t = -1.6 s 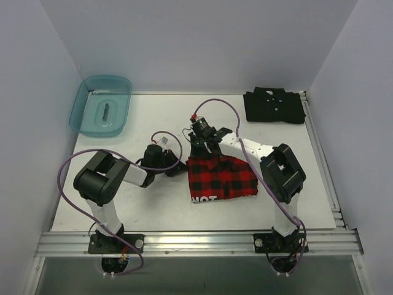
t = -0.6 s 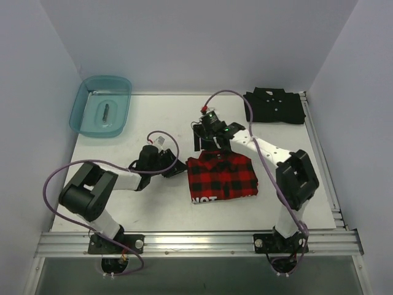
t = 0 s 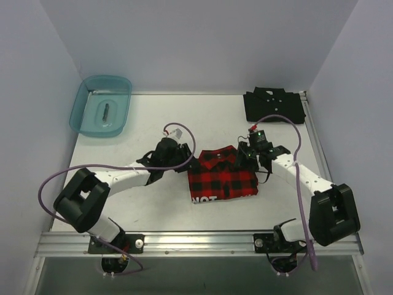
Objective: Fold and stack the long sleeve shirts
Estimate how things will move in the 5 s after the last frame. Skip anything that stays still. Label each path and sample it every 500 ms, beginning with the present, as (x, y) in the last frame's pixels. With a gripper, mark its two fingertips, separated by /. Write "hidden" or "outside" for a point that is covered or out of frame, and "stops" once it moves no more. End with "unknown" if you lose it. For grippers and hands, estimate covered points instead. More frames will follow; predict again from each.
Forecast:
red and black plaid shirt: (222, 176) (217, 176) (212, 176) (205, 176) (189, 174) (172, 172) (162, 171) stops
black button-up shirt: (274, 106) (274, 106) (274, 106) (274, 106) (274, 106) (274, 105) (270, 117) (259, 146) (251, 163) stops
robot's left gripper: (194, 166)/(200, 164) (192, 178)/(195, 176) (191, 165)/(210, 164) (188, 176)/(206, 177) (146, 162)/(167, 162) (121, 161)/(143, 160) (116, 159)/(138, 158) (112, 158)/(134, 155) (116, 160)/(137, 156) (123, 172)/(142, 165) (124, 186)/(141, 176)
robot's right gripper: (234, 165)/(242, 168) (244, 172)/(250, 175) (268, 140)/(283, 153) (267, 134)/(277, 150) (272, 127)/(276, 144) (275, 109)/(276, 125) (271, 127)/(271, 129) (257, 167)/(257, 169) (256, 171)/(259, 182) (234, 163)/(238, 165) (221, 177)/(226, 178)

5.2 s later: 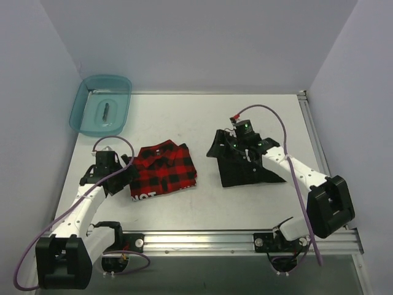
red and black plaid shirt: (162, 171) (162, 171) (162, 171) (168, 166) (179, 159) (204, 148) (244, 148) (257, 154) (256, 157) (255, 160) (253, 161)
robot's left gripper: (123, 187)/(139, 176) (126, 195)/(140, 182) (131, 190)/(141, 180) (138, 186)/(138, 186) (151, 175)/(151, 175) (176, 157)/(176, 157) (224, 159)/(224, 159) (234, 163)/(234, 163) (233, 167)/(233, 167) (220, 170)/(234, 170) (233, 150)/(246, 152)
robot's right gripper: (207, 156)/(222, 160) (184, 157)/(200, 158) (177, 163)/(190, 162) (181, 164)/(182, 164) (186, 158)/(188, 158) (223, 136)/(225, 136) (270, 139)/(273, 140) (277, 142)/(280, 143) (275, 149)/(277, 150) (269, 145)/(285, 150) (277, 137)/(288, 146)

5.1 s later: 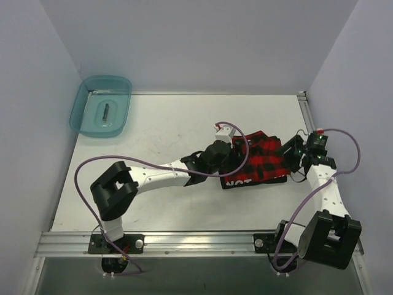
red and black plaid shirt: (252, 161) (252, 162) (252, 162) (252, 162) (251, 150) (251, 125) (251, 107) stops
black button-up shirt: (251, 163) (251, 163) (251, 163) (251, 163) (251, 151) (250, 126) (249, 109) stops
robot's left gripper: (237, 159)/(247, 160) (221, 171)/(235, 172) (150, 133)/(168, 128) (126, 159)/(143, 152) (122, 157)/(139, 149) (119, 157)/(136, 148) (118, 157)/(134, 148) (115, 155)/(132, 146) (91, 163)/(113, 156) (77, 197)/(100, 190) (74, 200)/(97, 193)
robot's right gripper: (275, 151)/(282, 161) (275, 158)/(283, 174) (261, 172)/(266, 192) (254, 169)/(257, 188) (250, 165)/(251, 173) (249, 129)/(249, 137) (248, 111)/(248, 125) (259, 123)/(261, 144) (292, 155)/(312, 172) (297, 194)/(321, 207) (293, 193)/(317, 206)

